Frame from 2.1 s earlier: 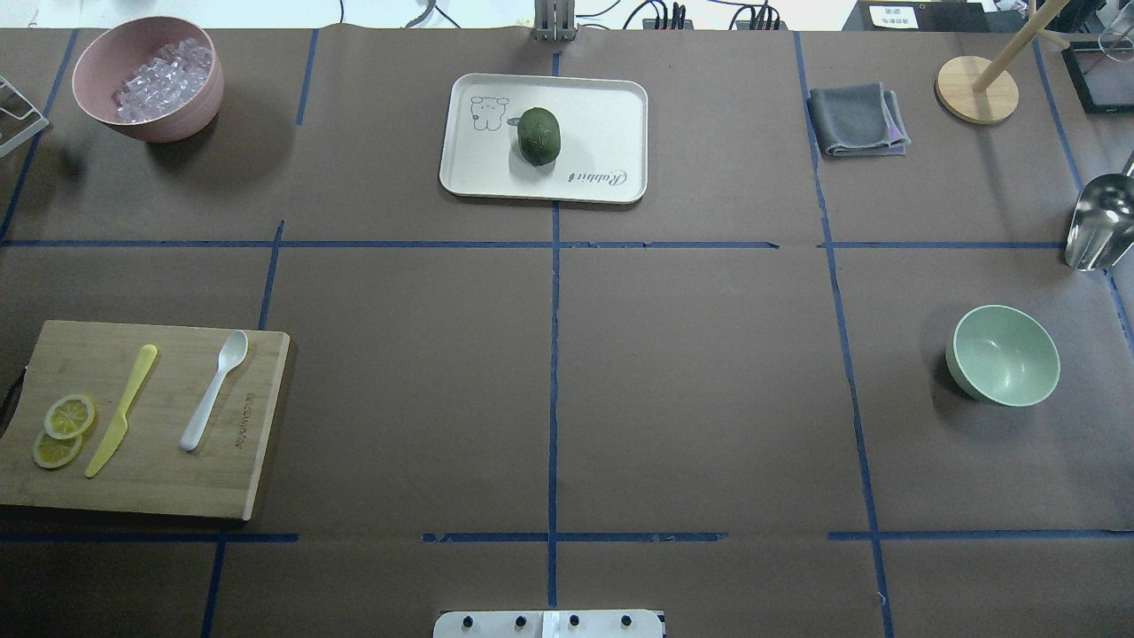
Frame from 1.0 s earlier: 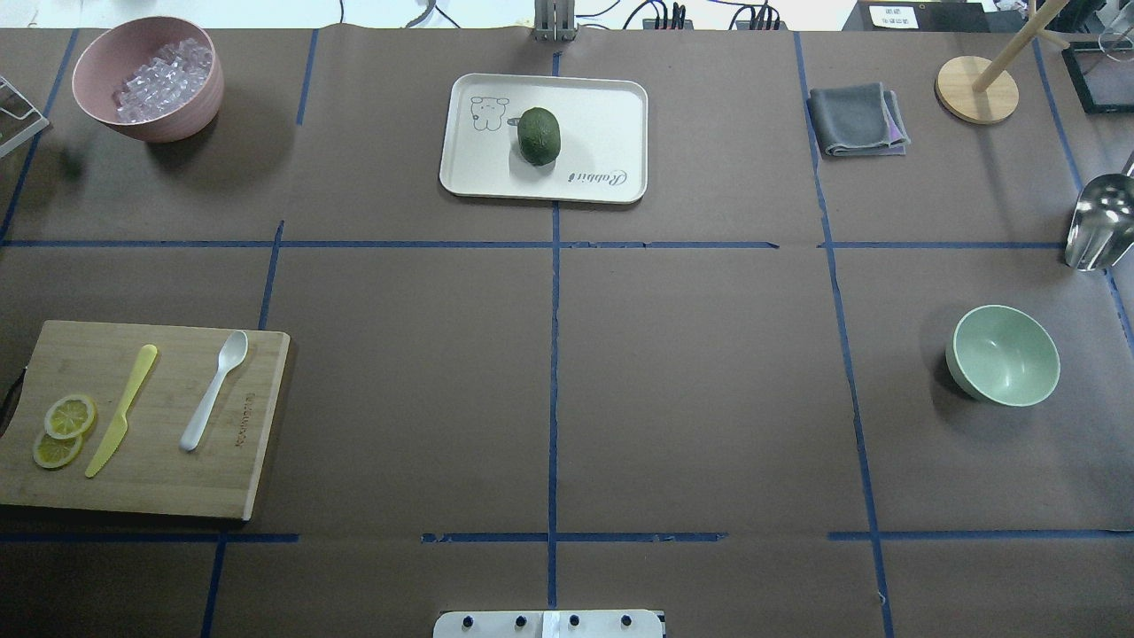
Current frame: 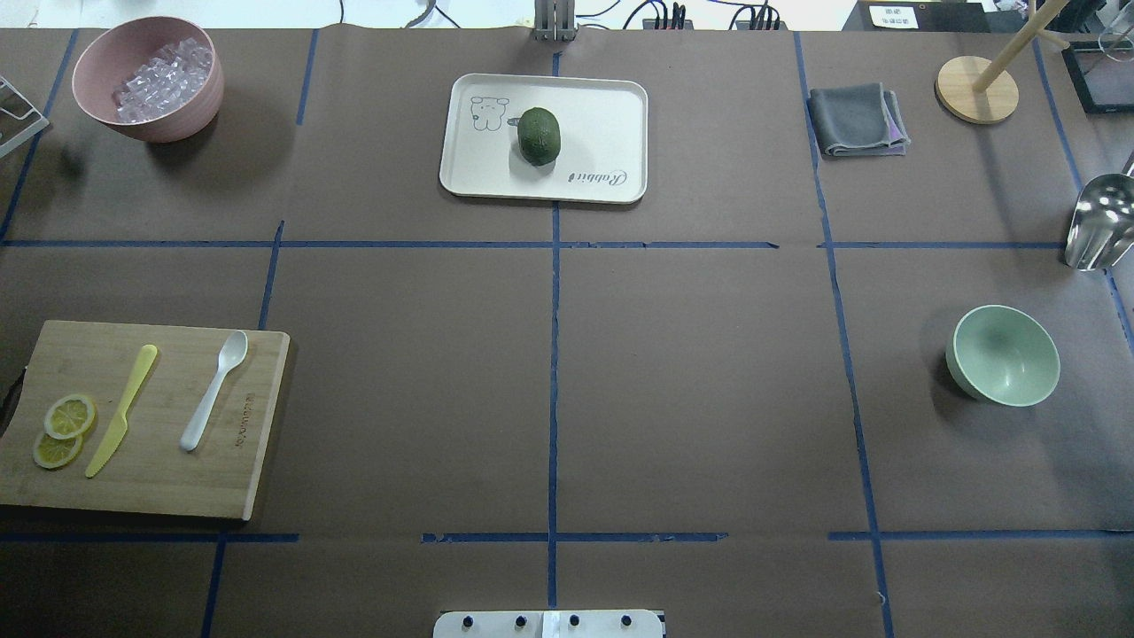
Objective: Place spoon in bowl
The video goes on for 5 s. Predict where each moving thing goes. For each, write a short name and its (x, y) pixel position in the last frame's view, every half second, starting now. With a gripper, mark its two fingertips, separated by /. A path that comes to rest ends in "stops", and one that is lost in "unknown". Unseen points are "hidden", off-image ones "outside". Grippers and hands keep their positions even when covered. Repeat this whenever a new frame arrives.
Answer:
green bowl: (1003, 354) (1003, 354) (1003, 354) (960, 347) (867, 331) (752, 323) (573, 339) (560, 342) stops
robot's right gripper: outside (1067, 341)/(1126, 334) (1016, 356)/(1071, 352) (1020, 364)/(1043, 362) (979, 340)/(983, 340) (778, 338)/(781, 339) (618, 357)/(622, 358) (606, 359)/(610, 360) (600, 359)/(605, 360) (585, 345)/(635, 360) (703, 301)/(768, 328)

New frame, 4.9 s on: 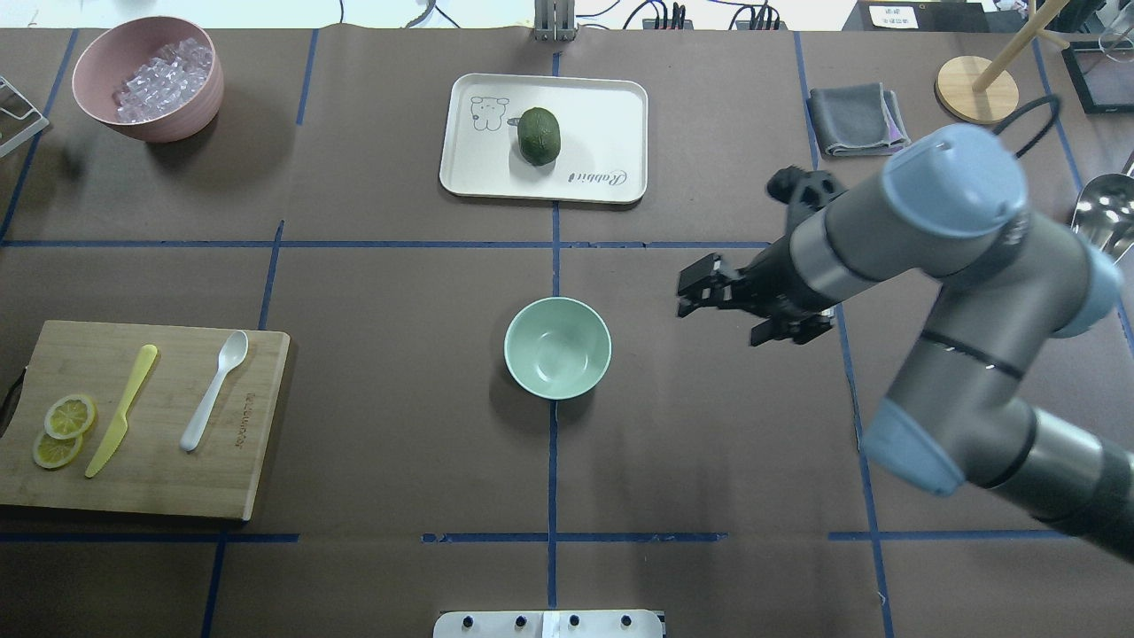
white plastic spoon: (216, 386) (216, 386) (216, 386) (216, 386) (216, 386) (216, 386) (215, 386) (268, 373) (374, 357) (486, 380) (536, 377)
robot's left gripper: outside (64, 309)/(122, 332) (159, 329)/(213, 360) (187, 350)/(234, 379) (196, 374)/(237, 396) (199, 381)/(235, 399) (207, 388)/(221, 395) (230, 380)/(240, 384) (365, 361)/(377, 362) (494, 390)/(507, 387) (532, 380)/(544, 377)
robot's right gripper: (683, 312)/(748, 337) (829, 280)/(894, 301) (899, 284)/(963, 298) (904, 282)/(968, 296) (902, 281)/(967, 295) (903, 282)/(967, 295) (904, 281)/(969, 295) (911, 278)/(976, 293) (936, 273)/(1001, 288) stops

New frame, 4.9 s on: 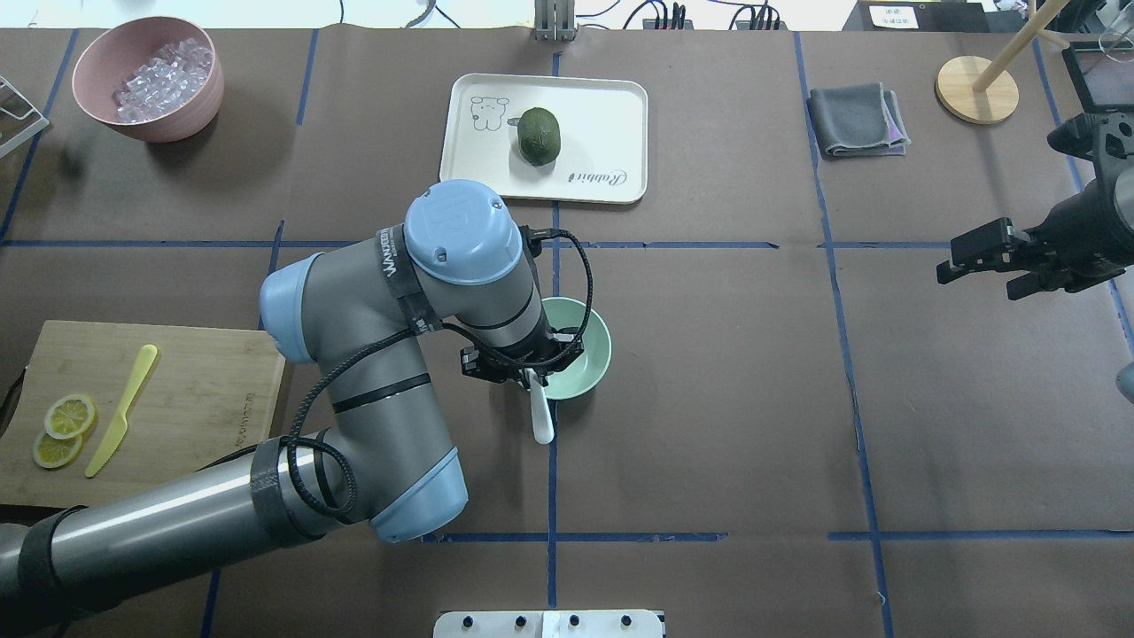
white plastic spoon: (533, 378) (552, 375) (561, 373) stops
robot's left gripper: (529, 381)/(541, 379) (548, 374)/(560, 371) (538, 363)/(578, 355) (423, 309)/(480, 298) (182, 259)/(239, 265) outside outside outside outside outside outside
robot's right gripper: (941, 277)/(1006, 291) (941, 278)/(1006, 292) (941, 277)/(1006, 292) (964, 265)/(1030, 281) (1074, 250)/outside outside outside outside outside outside outside

